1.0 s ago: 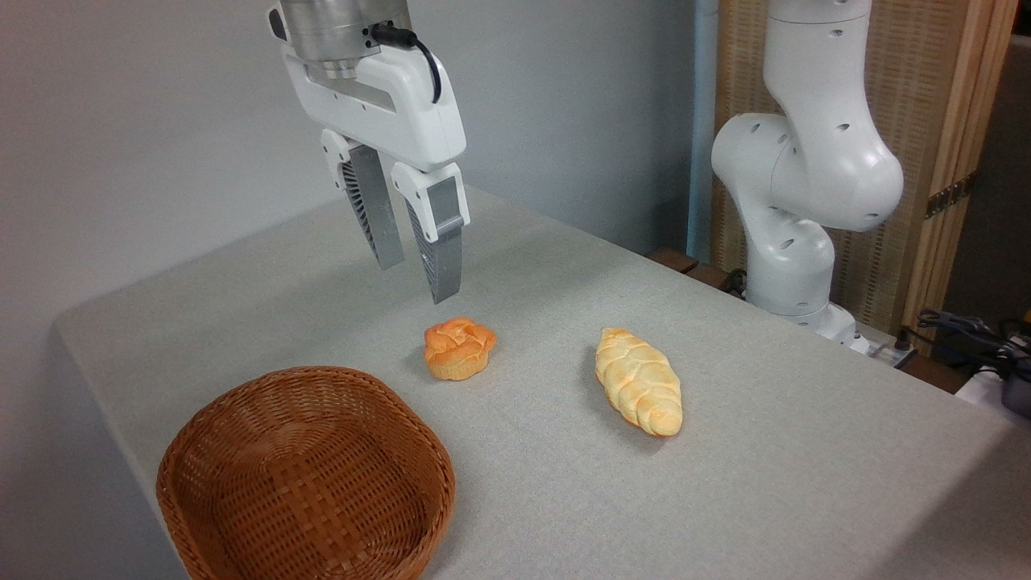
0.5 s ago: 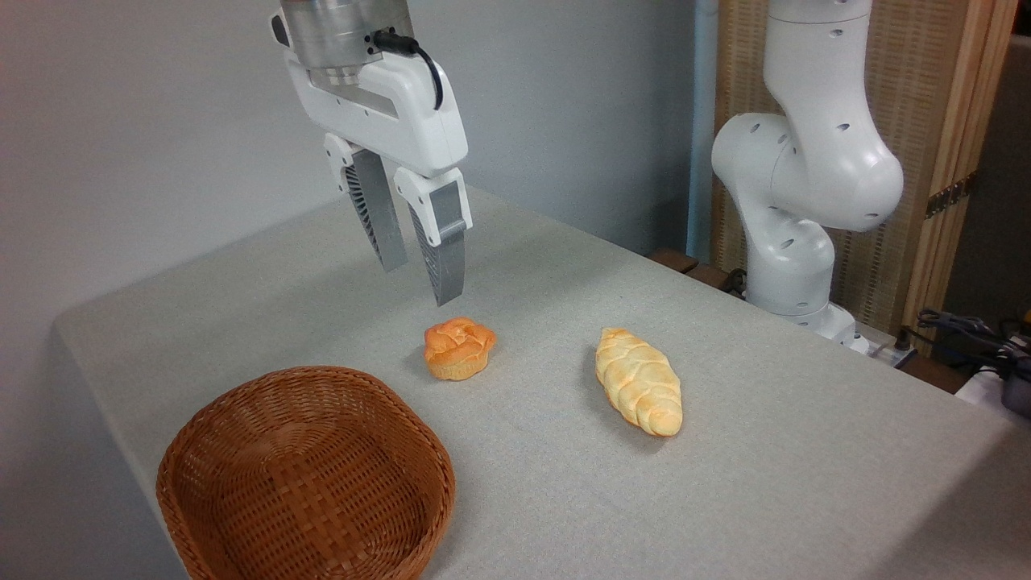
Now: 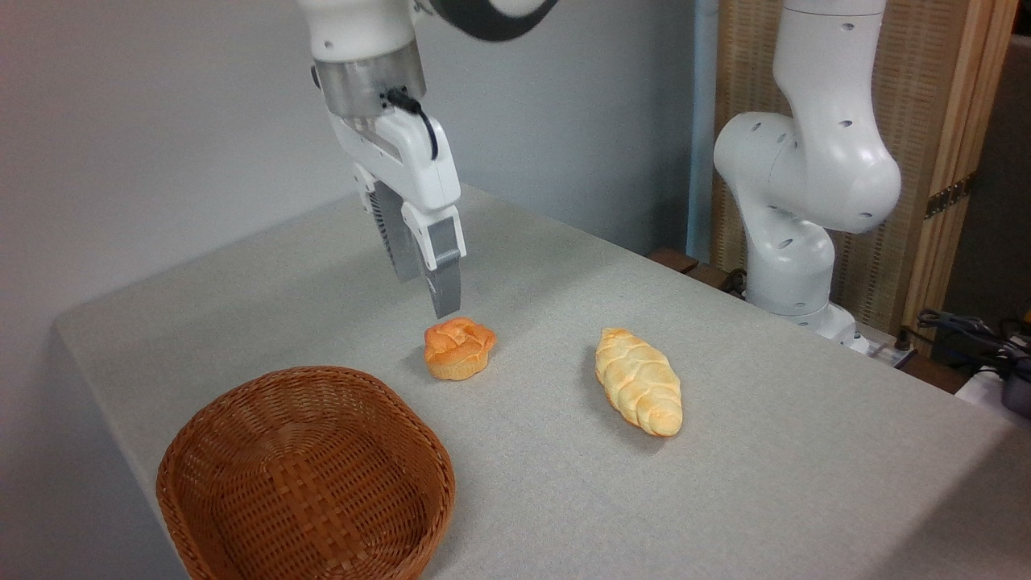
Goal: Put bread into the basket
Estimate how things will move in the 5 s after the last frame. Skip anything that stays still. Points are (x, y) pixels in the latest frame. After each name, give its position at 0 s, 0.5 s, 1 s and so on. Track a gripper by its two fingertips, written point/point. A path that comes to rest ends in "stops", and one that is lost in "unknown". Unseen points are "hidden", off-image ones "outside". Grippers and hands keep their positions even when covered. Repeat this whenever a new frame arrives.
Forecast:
round orange bread bun: (459, 348) (459, 348) (458, 347) (457, 346) (457, 342) (405, 358) (318, 389) (268, 416) (275, 438) (277, 446) (277, 446)
robot gripper: (409, 277)/(448, 314) (432, 313)/(457, 348) (442, 322)/(464, 352) (450, 328)/(468, 354) (451, 327)/(465, 345) (399, 345)/(413, 360) (313, 374)/(328, 392) (260, 380)/(280, 405) (257, 351)/(288, 390) (313, 304)/(354, 345) (371, 267)/(417, 306)

